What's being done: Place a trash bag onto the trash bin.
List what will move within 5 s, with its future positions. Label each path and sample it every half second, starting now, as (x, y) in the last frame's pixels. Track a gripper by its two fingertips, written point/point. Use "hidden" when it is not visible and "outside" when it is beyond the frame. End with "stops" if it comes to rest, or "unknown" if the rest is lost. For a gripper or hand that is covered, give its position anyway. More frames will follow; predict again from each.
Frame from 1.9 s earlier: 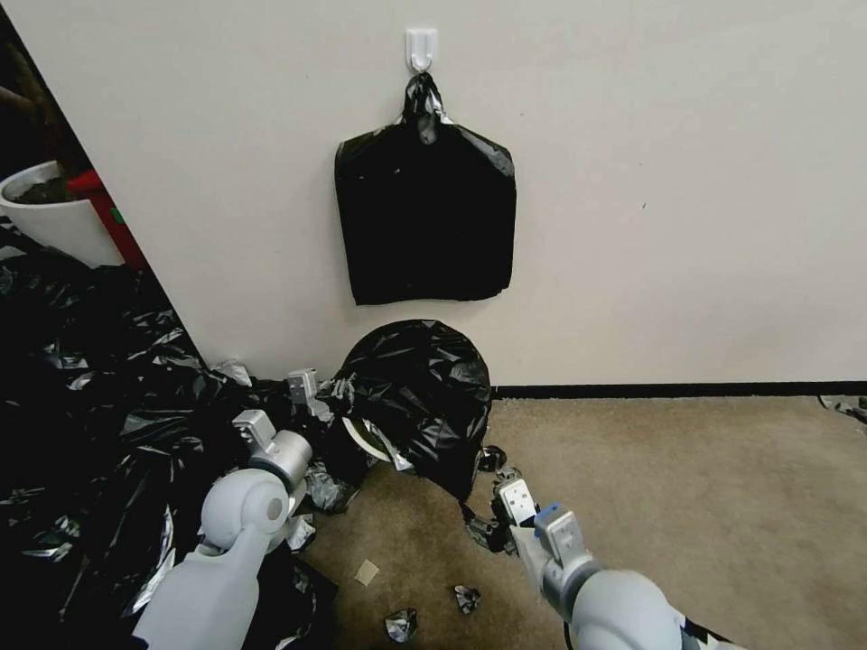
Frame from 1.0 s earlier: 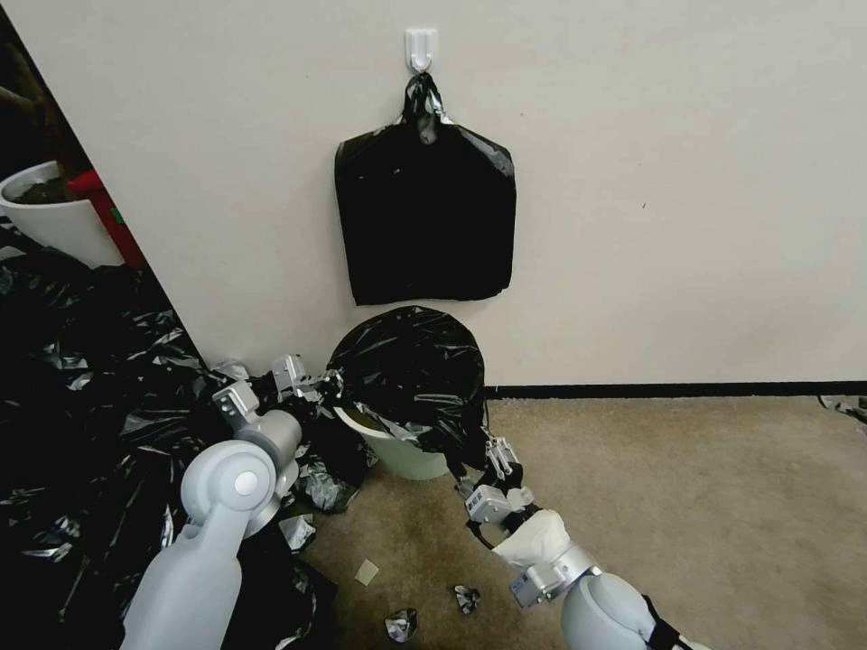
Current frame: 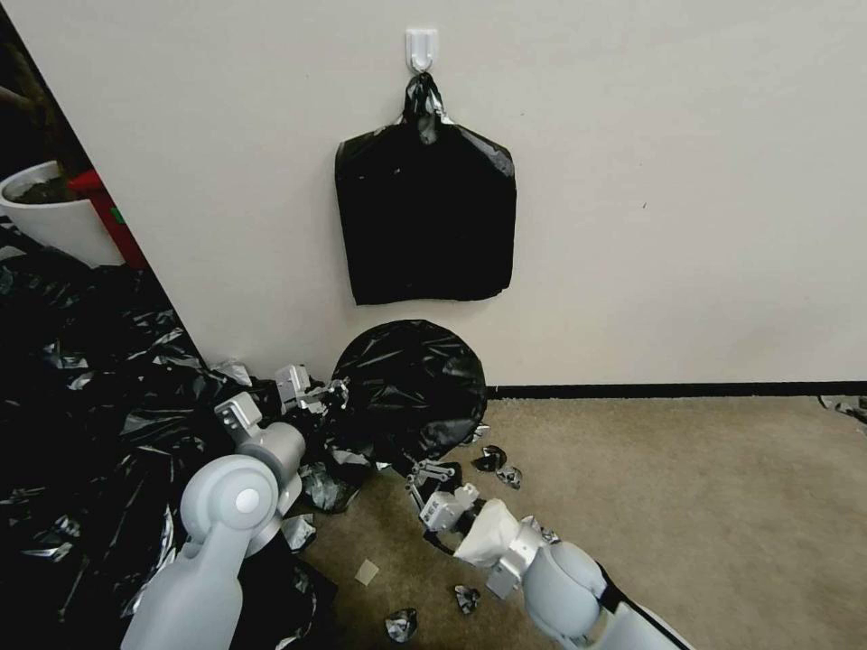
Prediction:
black trash bag: (408, 393) (408, 406) (408, 409) (410, 398) (419, 408) (420, 402) (431, 408) (439, 412) (447, 418) (454, 428) (461, 430)
pale green trash bin: (409, 397) (410, 408) (416, 409) (413, 398) (417, 401) (419, 399) (431, 406) (439, 412) (447, 418) (454, 428) (461, 430)
robot's left gripper: (352, 376)/(355, 375) (348, 376)/(353, 374) (355, 376)/(357, 375) (352, 376)/(354, 375) (355, 362)/(357, 360) (357, 363)/(360, 362) (367, 369)/(369, 368) (374, 375)/(377, 375) (381, 379)/(384, 379) (389, 383)/(392, 384) (400, 385)/(403, 385)
robot's right gripper: (385, 449)/(385, 450) (405, 463)/(404, 463) (381, 478)/(381, 478) (427, 462)/(427, 463) (431, 510)/(429, 534) (442, 471)/(426, 535) (470, 340)/(436, 365) (443, 366)/(426, 365) (445, 392)/(445, 392) (462, 381)/(462, 381) (435, 420)/(435, 420)

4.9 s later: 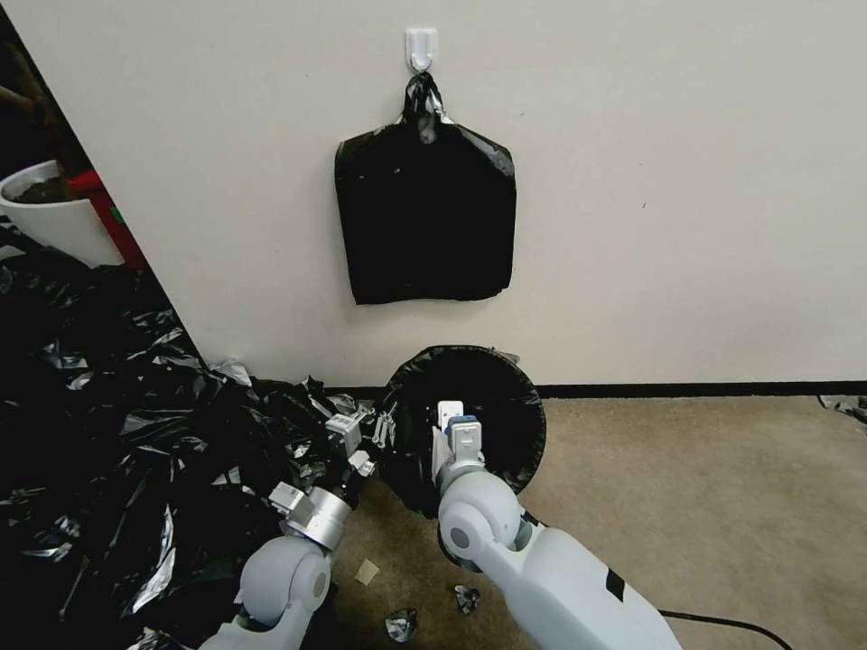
black trash bag: (461, 429) (465, 432) (470, 434) (476, 436) (477, 438) (468, 435) (449, 438) (442, 466) (438, 482) stops
pale green trash bin: (461, 429) (465, 432) (470, 434) (476, 436) (477, 438) (468, 435) (449, 438) (443, 466) (439, 482) stops
robot's left gripper: (398, 385)/(401, 386) (404, 385)/(407, 386) (409, 385)/(412, 386) (414, 384)/(417, 385) (417, 384)/(420, 385) (407, 384)/(410, 385) (381, 398)/(384, 398) (389, 439)/(392, 438) (359, 450)/(389, 445) (203, 343)/(272, 339) (199, 340)/(268, 337)
robot's right gripper: (431, 416)/(430, 416) (468, 394)/(468, 394) (441, 413)/(440, 413) (467, 402)/(467, 402) (445, 410)/(445, 410) (444, 409)/(438, 411) (454, 344)/(415, 365) (500, 335)/(434, 358) (498, 341)/(432, 362) (599, 334)/(531, 336) (605, 338)/(536, 338)

